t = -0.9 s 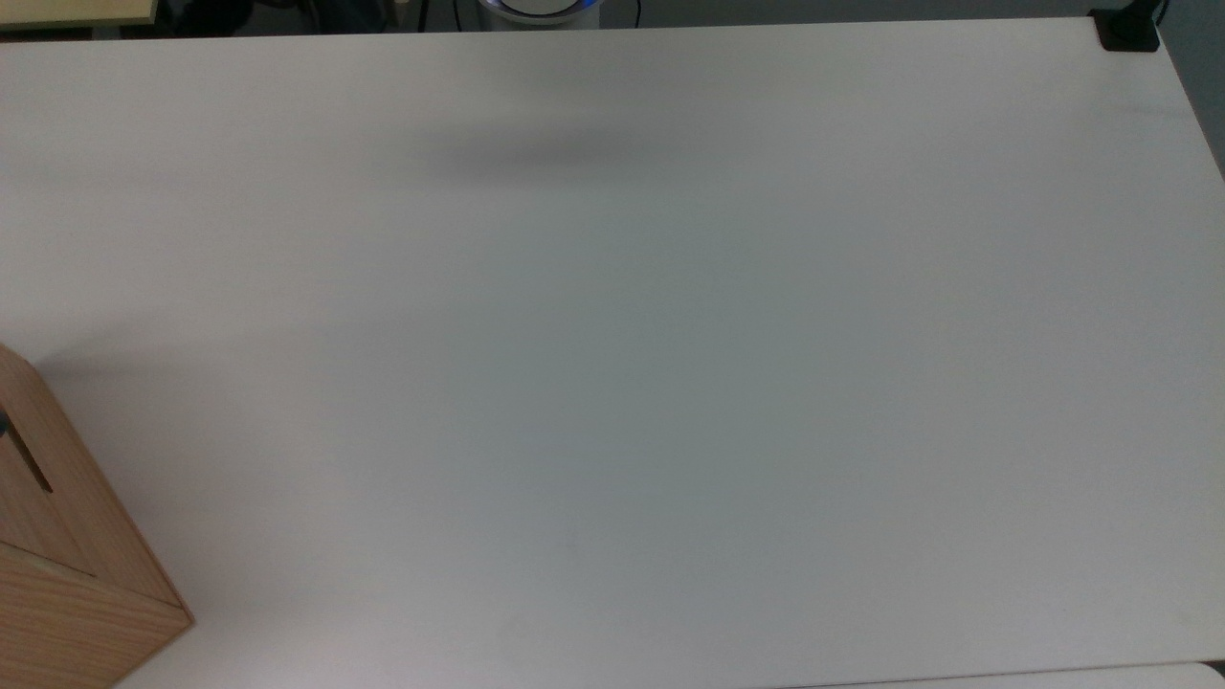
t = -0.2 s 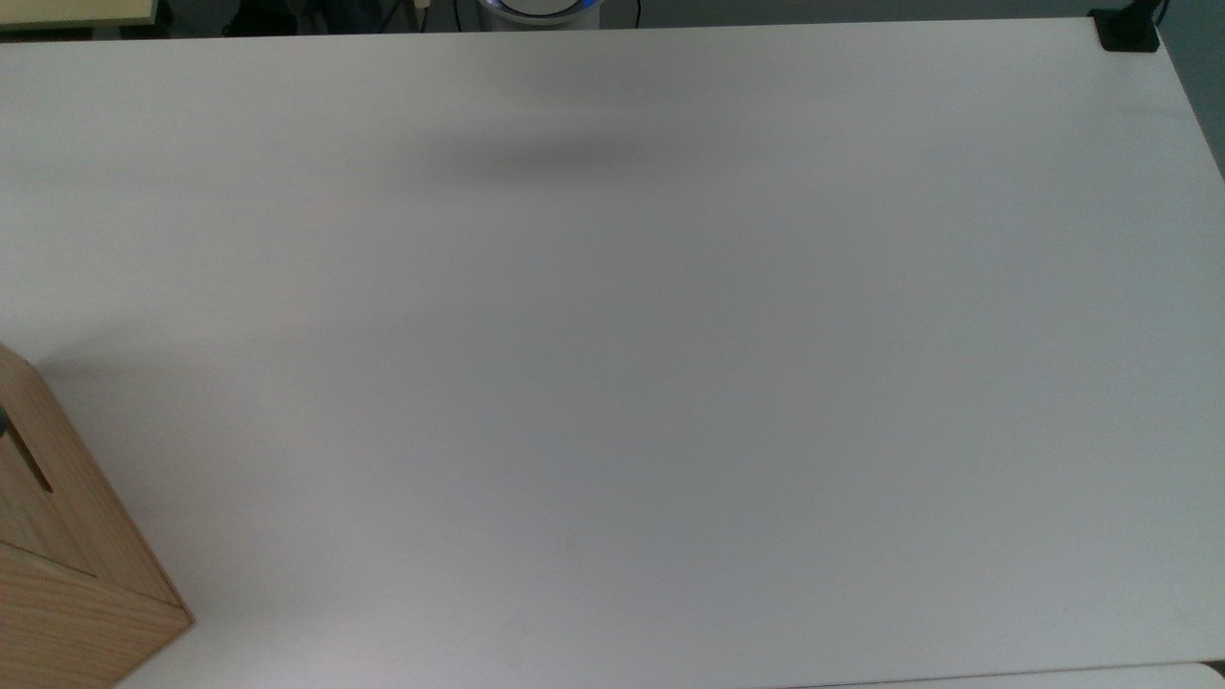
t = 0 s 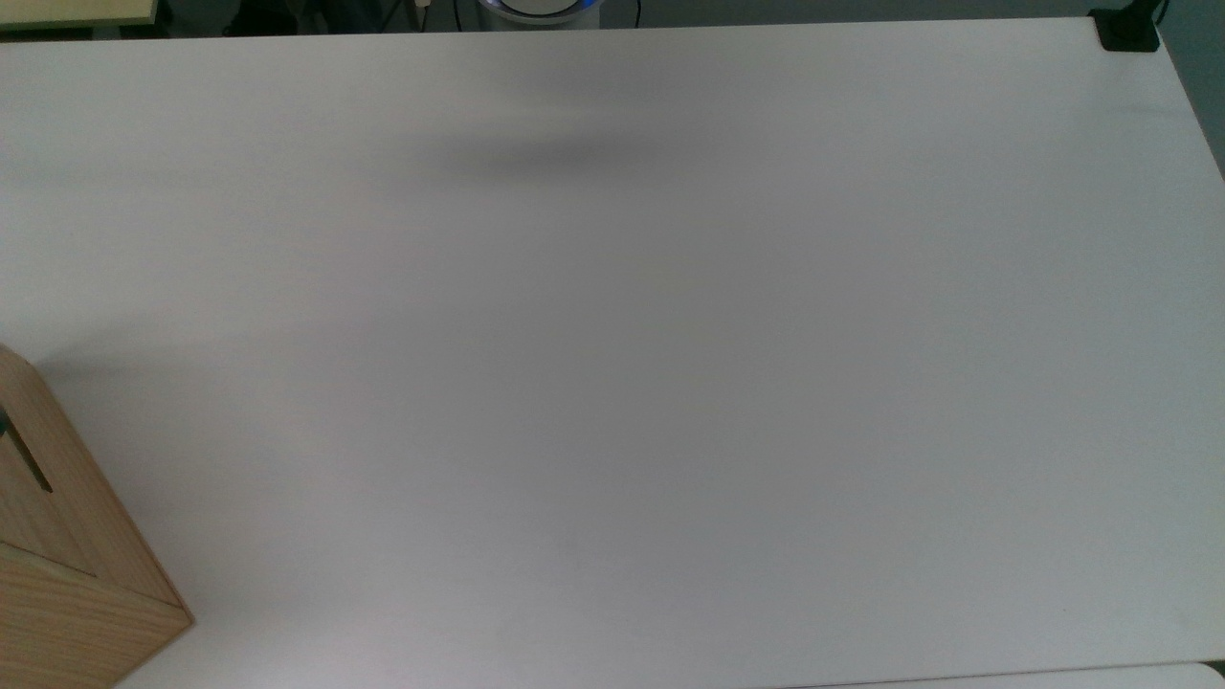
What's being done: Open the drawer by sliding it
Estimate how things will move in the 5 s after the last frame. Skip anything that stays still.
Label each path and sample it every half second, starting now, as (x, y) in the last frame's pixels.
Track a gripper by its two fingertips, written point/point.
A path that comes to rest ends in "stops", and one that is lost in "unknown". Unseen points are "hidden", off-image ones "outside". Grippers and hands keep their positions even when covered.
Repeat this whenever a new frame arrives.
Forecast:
gripper: (301, 15)/(408, 29) (210, 77)/(331, 61) (65, 259)/(196, 253) outside/(46, 350) outside outside (15, 309)/(30, 310) (133, 221)/(144, 221) outside/(42, 253) outside outside

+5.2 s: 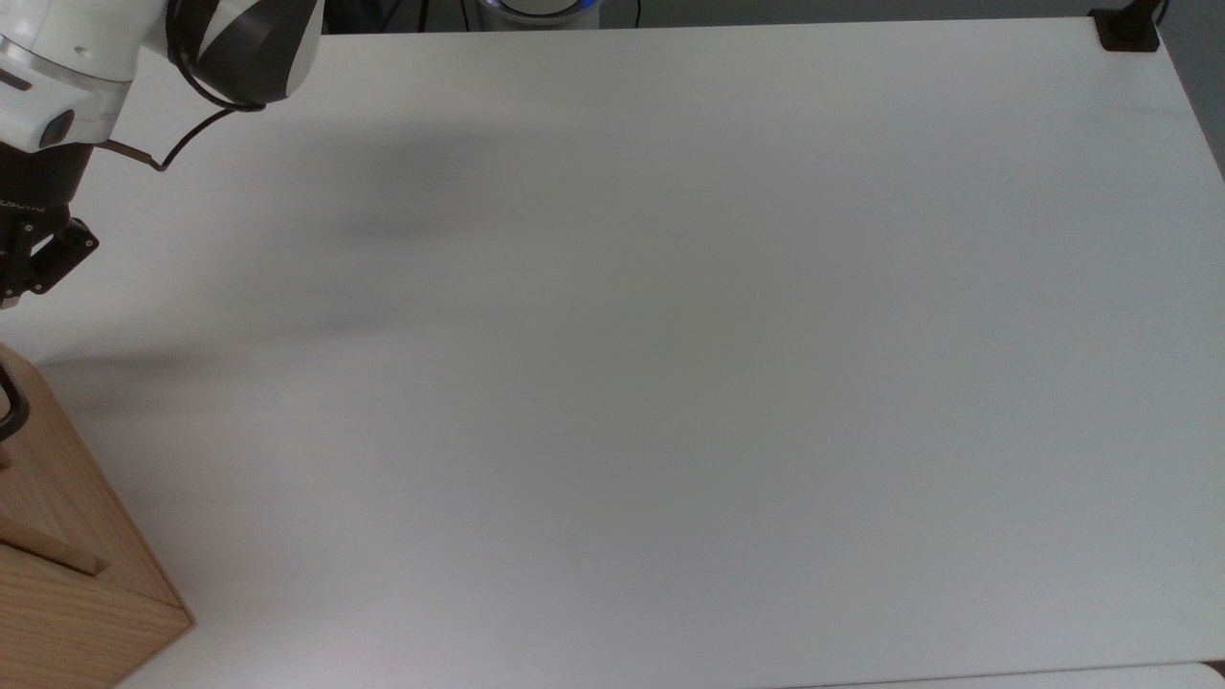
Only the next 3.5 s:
wooden drawer with black handle: (33, 488) (33, 488) (45, 450) (74, 381) (95, 355) stops
gripper: outside outside outside/(15, 315) (115, 260)/(136, 260) (194, 202)/(200, 201) (296, 154)/(324, 152) (425, 54)/(535, 51) (453, 49)/(557, 56)

